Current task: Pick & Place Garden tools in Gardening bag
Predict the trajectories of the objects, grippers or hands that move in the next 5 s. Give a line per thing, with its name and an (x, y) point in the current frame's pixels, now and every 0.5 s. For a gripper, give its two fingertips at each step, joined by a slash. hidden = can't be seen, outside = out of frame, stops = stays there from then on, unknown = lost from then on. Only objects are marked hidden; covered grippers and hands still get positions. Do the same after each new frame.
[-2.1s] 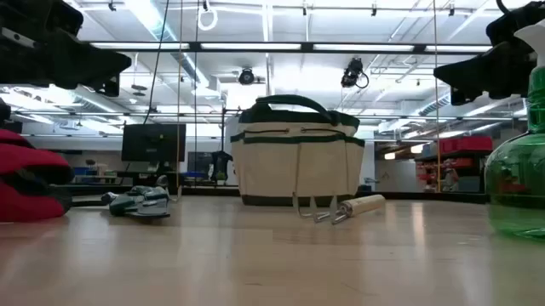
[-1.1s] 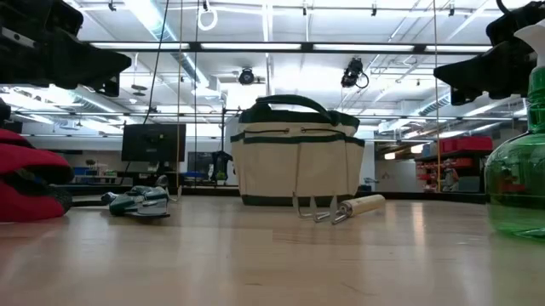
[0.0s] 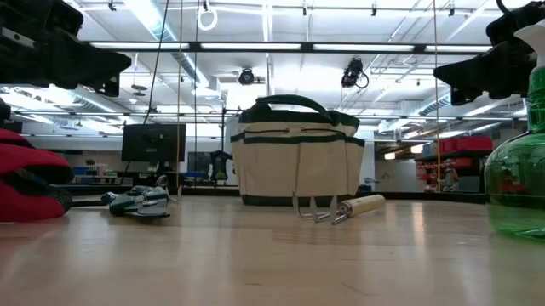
robot's right gripper: (435, 73)/(434, 74) (435, 73)/(434, 74) (435, 73)/(434, 74) (435, 72)/(434, 73) (436, 68)/(435, 69) (439, 39)/(438, 40) outside outside outside outside outside

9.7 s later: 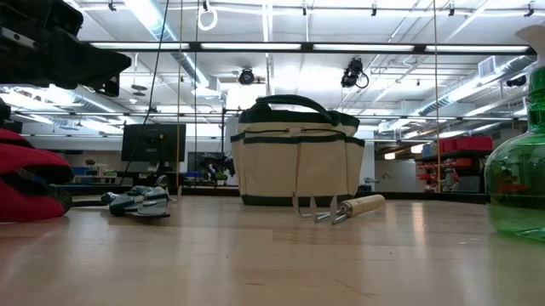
robot's right gripper: outside outside outside outside outside outside outside/(513, 41) outside/(525, 45) outside/(536, 8) outside/(532, 35) outside/(532, 62)

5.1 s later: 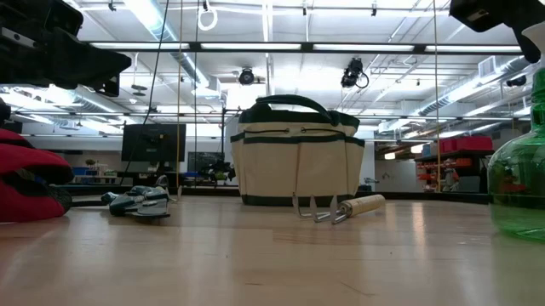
green spray bottle: (542, 153) (542, 153) (542, 153) (542, 153) (542, 152) (543, 143) (495, 52) (451, 28) (407, 51) (386, 65) (359, 35)
robot's right gripper: outside/(532, 62) outside/(536, 61) outside outside outside outside outside outside outside/(425, 6) (415, 17)/(412, 22) outside

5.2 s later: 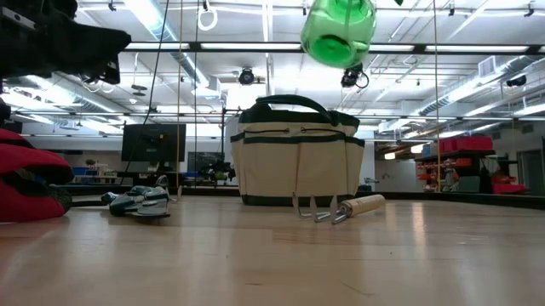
robot's left gripper: (130, 41)/(127, 38) (130, 33)/(126, 30) (142, 22)/(137, 14) (172, 1)/outside outside outside outside outside outside outside outside

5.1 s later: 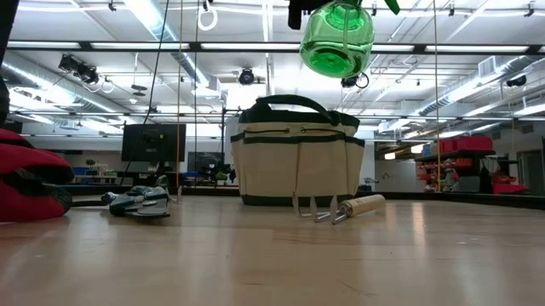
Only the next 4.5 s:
green spray bottle: (340, 22) (340, 22) (341, 23) (341, 25) (337, 28) (316, 30) (282, 32) (278, 58) (283, 67) (288, 76)
robot's left gripper: outside outside outside outside outside outside outside (299, 30)/(304, 26) (306, 42)/(311, 38) (310, 53)/(316, 49)

